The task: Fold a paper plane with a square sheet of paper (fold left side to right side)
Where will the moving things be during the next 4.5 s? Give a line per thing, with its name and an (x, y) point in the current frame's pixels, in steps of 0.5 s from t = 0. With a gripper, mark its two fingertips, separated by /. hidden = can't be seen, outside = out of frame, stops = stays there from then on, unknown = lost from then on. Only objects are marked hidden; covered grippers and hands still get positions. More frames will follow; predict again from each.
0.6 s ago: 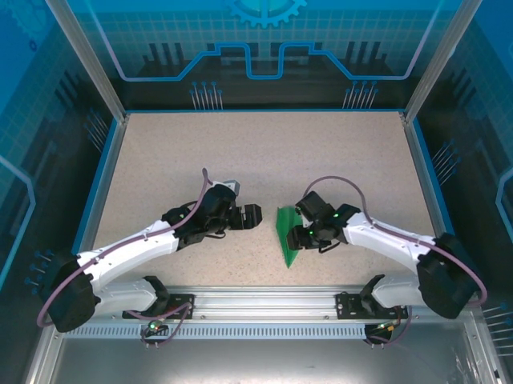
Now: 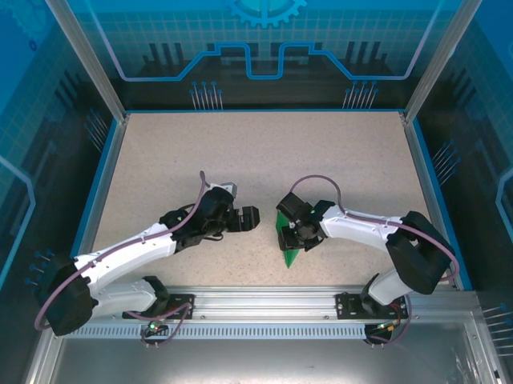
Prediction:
green paper plane: (290, 232) (291, 204) (292, 183) stops
robot's left gripper: (231, 216)/(255, 215) (229, 214)/(255, 214) (228, 216)/(254, 217) (225, 217)/(250, 218) (211, 209)/(235, 204) (175, 192)/(203, 184) (160, 192)/(189, 188) (170, 186)/(198, 186) (172, 184)/(198, 185) (169, 179)/(195, 179)
robot's right gripper: (285, 245)/(297, 243) (288, 230)/(290, 230) (288, 191)/(290, 192) (287, 195)/(290, 195) (288, 184)/(300, 183) (332, 184)/(363, 184) (349, 199)/(377, 202) (335, 185)/(362, 181) (328, 185)/(354, 180) (329, 183)/(355, 178)

